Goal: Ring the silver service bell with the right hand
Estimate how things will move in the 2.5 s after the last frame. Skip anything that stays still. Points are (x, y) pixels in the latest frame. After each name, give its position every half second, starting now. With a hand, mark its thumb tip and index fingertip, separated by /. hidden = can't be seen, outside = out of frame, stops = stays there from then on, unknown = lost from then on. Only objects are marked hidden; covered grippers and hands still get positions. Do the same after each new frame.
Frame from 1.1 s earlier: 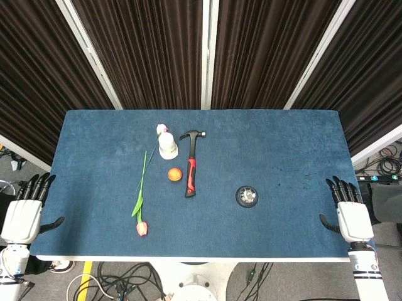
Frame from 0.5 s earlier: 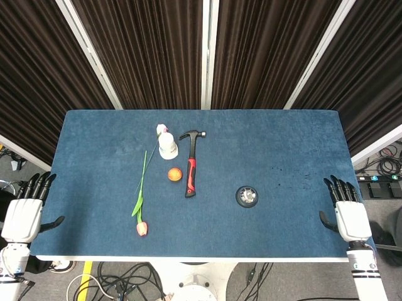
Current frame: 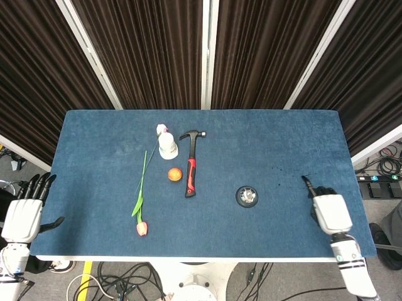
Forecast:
left robot hand: (63, 218)/(55, 176) (60, 218)/(50, 175) (58, 218)/(47, 176) stops
right robot hand: (315, 206)/(303, 177) (279, 210)/(262, 184) (268, 213)/(252, 190) (266, 215)/(251, 192) stops

